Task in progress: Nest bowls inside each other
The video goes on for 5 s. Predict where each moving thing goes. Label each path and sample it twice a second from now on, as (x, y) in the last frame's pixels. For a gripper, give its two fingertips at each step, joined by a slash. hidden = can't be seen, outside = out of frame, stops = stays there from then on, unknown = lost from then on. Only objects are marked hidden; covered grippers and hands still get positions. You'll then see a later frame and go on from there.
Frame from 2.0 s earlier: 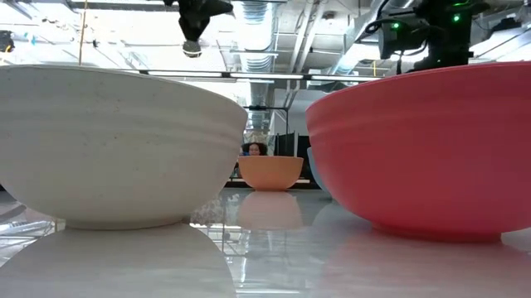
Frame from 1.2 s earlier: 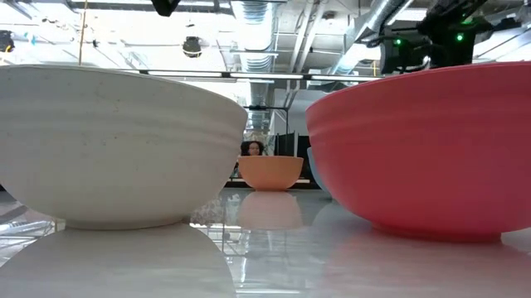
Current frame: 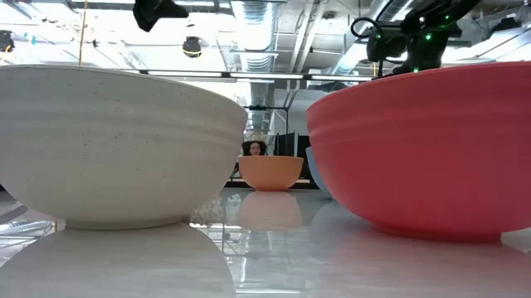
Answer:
robot's left gripper: (188, 14)/outside (146, 17)/outside (141, 21)/(137, 2) (140, 23)/(137, 4) (139, 25)/(136, 5) stops
robot's right gripper: (394, 140)/(402, 139) (394, 170)/(401, 165) (399, 172)/(400, 171) (379, 135)/(379, 135) (436, 99)/(436, 99) (462, 106)/(462, 106) (456, 119)/(456, 119) (456, 118)/(457, 118) (461, 124)/(461, 124) (461, 132)/(461, 132) (462, 143)/(463, 144)

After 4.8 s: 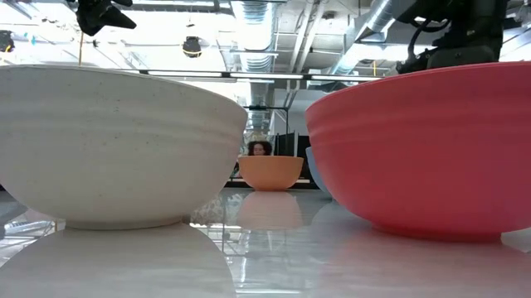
small pink bowl: hidden hidden hidden hidden hidden hidden hidden hidden hidden (191, 66) (221, 71)
robot's left gripper: (137, 26)/(134, 6) (137, 27)/(133, 6) (139, 47)/(138, 34) (137, 122)/(139, 123) (134, 133)/(138, 136) (129, 148)/(133, 154) (123, 174)/(124, 177) (132, 161)/(132, 161) (158, 110)/(158, 110) (172, 88)/(172, 88) (206, 95)/(206, 95)
robot's right gripper: (459, 143)/(459, 143) (462, 138)/(465, 140) (440, 99)/(443, 105) (436, 95)/(438, 101) (437, 93)/(438, 99) (429, 90)/(430, 97) (429, 90)/(430, 97) (416, 91)/(418, 97) (365, 62)/(365, 71) (311, 18)/(314, 26) outside/(306, 1)

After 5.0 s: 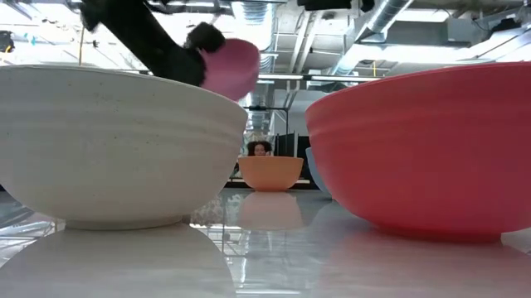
small pink bowl: (221, 71) (235, 93) (236, 86) (236, 84) (237, 84) (237, 85) (235, 86) (233, 80) (230, 59) (248, 93) (297, 96)
robot's left gripper: (206, 95)/(206, 95) (217, 115)/(217, 115) (220, 110)/(220, 110) (221, 108)/(221, 108) (220, 108)/(220, 108) (218, 108)/(218, 108) (222, 101)/(211, 112) (218, 78)/(204, 95) (202, 46)/(192, 66) (212, 64)/(195, 88) (197, 56)/(180, 77)
robot's right gripper: outside/(306, 1) (266, 23)/(276, 24) (251, 51)/(260, 49) (254, 56)/(263, 53) (256, 62)/(262, 61) (259, 65)/(259, 65) (254, 66)/(254, 66) (254, 68)/(255, 68) (259, 59)/(260, 59) (261, 86)/(262, 86) (295, 90)/(295, 90)

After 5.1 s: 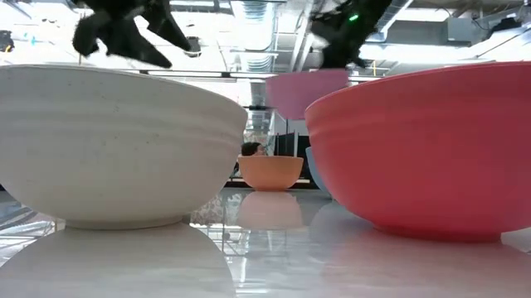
small pink bowl: (308, 94) (392, 64) (426, 70) hidden hidden hidden hidden hidden hidden hidden hidden
robot's left gripper: (190, 47)/(174, 65) (167, 5)/(152, 3) (166, 3)/outside (166, 3)/outside (167, 2)/outside (180, 25)/(163, 23) (192, 44)/(176, 42) (230, 97)/(221, 98) (267, 133)/(259, 140) (257, 158)/(250, 163) (250, 161)/(250, 162)
robot's right gripper: (314, 85)/(314, 85) (408, 61)/(408, 61) (448, 83)/(448, 83) (481, 110)/(481, 110) (486, 114)/(493, 115) (479, 112)/(490, 115) (481, 113)/(489, 115) (466, 108)/(474, 111) (461, 116)/(467, 118) (454, 115)/(459, 117) (447, 112)/(452, 115)

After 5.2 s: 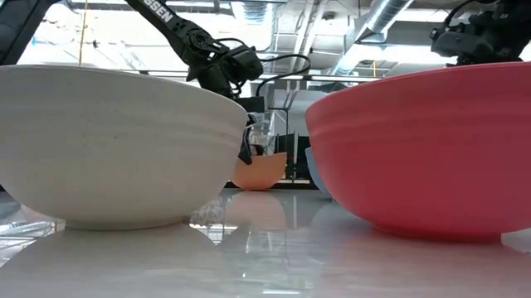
small orange bowl: (256, 171) (261, 171) (266, 147) (275, 96) (274, 72) (275, 60) (283, 48) (290, 48) (294, 53) (316, 57) (362, 62)
robot's left gripper: (250, 161)/(250, 161) (252, 161)/(252, 161) (250, 140)/(250, 140) (257, 103)/(257, 103) (259, 84)/(259, 84) (261, 73)/(261, 73) (269, 61)/(269, 61) (277, 57)/(277, 57) (285, 59)/(285, 60) (290, 41)/(279, 60) outside/(245, 0)
robot's right gripper: (446, 112)/(452, 115) (441, 110)/(446, 112) (430, 104)/(435, 106) (389, 70)/(393, 74) (352, 27)/(358, 30) (321, 20)/(327, 22) (312, 15)/(324, 21) (303, 29)/(315, 34) (311, 50)/(312, 50) (313, 59)/(313, 59) (344, 83)/(345, 83)

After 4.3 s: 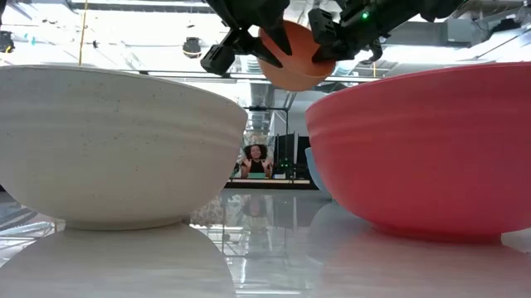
small orange bowl: (297, 55) (344, 60) (390, 65) (436, 70) hidden hidden hidden hidden hidden hidden hidden
robot's left gripper: (291, 51)/(284, 61) (276, 2)/(269, 20) outside outside outside outside outside (190, 12)/(185, 9) (208, 11)/(203, 5) (249, 34)/(245, 27) (289, 65)/(287, 59)
robot's right gripper: (312, 54)/(312, 54) (323, 70)/(323, 70) (388, 81)/(388, 81) (440, 85)/(440, 85) (472, 96)/(472, 96) (481, 118)/(482, 118) (476, 124)/(481, 126) (473, 120)/(482, 125) (470, 105)/(479, 111) (473, 98)/(479, 103) (479, 101)/(479, 101)

